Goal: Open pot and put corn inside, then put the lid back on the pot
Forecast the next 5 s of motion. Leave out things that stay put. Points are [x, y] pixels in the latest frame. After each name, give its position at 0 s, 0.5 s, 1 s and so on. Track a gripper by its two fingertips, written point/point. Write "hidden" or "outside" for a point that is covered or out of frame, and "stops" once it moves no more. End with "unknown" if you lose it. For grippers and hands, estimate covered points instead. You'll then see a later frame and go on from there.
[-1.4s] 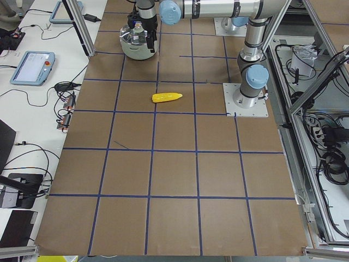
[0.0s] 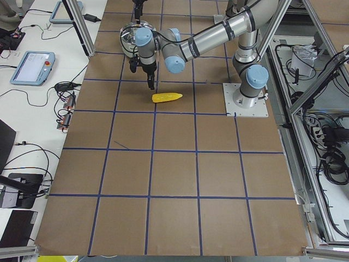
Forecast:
yellow corn cob: [166, 97] [166, 97] [166, 97] [166, 97] [166, 97] [166, 96] [160, 91] [152, 67] [147, 42] [144, 27] [141, 25]
glass pot lid: [138, 32] [138, 32] [138, 32] [138, 31] [137, 27] [136, 17] [138, 7] hidden hidden hidden hidden
robot's left gripper: [153, 88]/[153, 77] [159, 101]/[157, 89] [161, 102]/[158, 92] [164, 103]/[160, 92] [165, 104]/[162, 93] [164, 104]/[161, 94] [157, 97]/[156, 92] [147, 72]/[146, 70] [142, 45]/[142, 43] [141, 29]/[141, 27] [135, 28]/[135, 26]
robot's right gripper: [139, 24]/[142, 17] [139, 33]/[141, 26] [139, 34]/[141, 27] [138, 31]/[139, 27] [137, 27]/[138, 23] [136, 17]/[137, 12] [138, 5]/[138, 1] [142, 2]/outside [144, 2]/outside stops

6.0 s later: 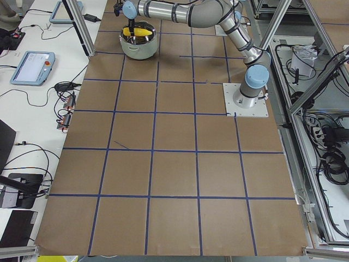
yellow corn cob: [137, 32] [138, 36] [139, 39] stops
glass pot lid: hidden hidden hidden hidden [138, 19] [138, 24] [138, 29] stops
robot's left gripper: [133, 36]/[133, 33] [131, 37]/[132, 29] [127, 36]/[129, 28] [133, 38]/[135, 29] [144, 43]/[146, 33] [154, 45]/[156, 35] [159, 48]/[160, 38] [158, 46]/[159, 35] [160, 48]/[161, 37] stops
robot's right gripper: [145, 2]/outside [145, 2]/outside outside [143, 2]/outside [139, 17]/[140, 13] [138, 28]/[140, 24] [139, 31]/[140, 26] [138, 32]/[139, 27] [138, 31]/[139, 27] [137, 31]/[139, 26] [138, 21]/[140, 13]

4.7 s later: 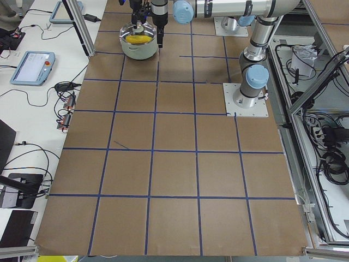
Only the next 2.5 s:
robot's left gripper: [161, 48]/[162, 37] [163, 49]/[164, 38] [169, 51]/[169, 40] [166, 50]/[166, 39] [167, 46]/[167, 35] [167, 46]/[167, 35]
robot's right gripper: [136, 29]/[139, 22] [144, 11]/[144, 3] outside outside outside outside

